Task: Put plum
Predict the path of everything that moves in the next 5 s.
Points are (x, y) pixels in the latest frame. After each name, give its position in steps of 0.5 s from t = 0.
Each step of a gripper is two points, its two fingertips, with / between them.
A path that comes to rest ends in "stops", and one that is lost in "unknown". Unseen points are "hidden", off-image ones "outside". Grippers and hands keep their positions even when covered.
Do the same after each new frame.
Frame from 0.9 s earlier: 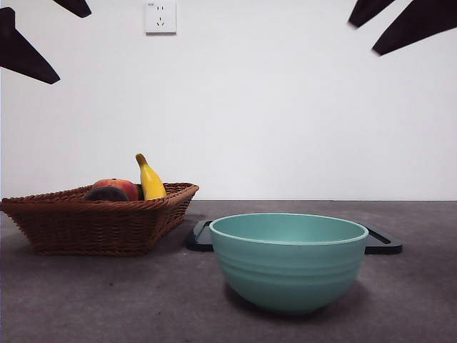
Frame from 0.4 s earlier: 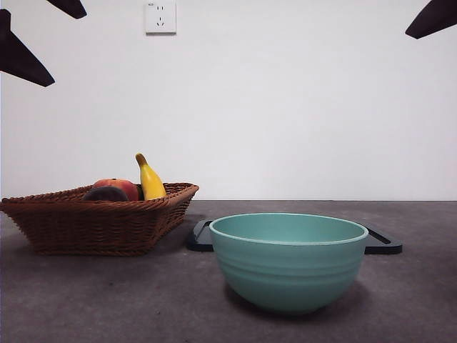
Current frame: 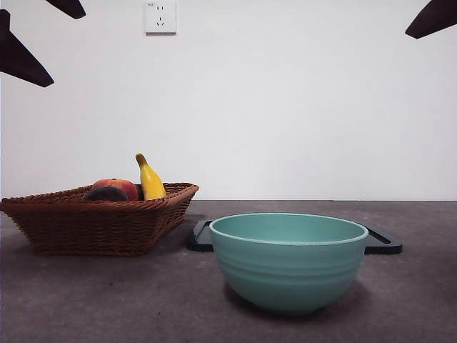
left gripper: (81, 16)/(49, 84) (66, 50)/(61, 56) (66, 50)/(62, 56) outside outside outside outside outside outside outside outside
right gripper: (393, 0)/(411, 35) (399, 11)/(403, 19) stops

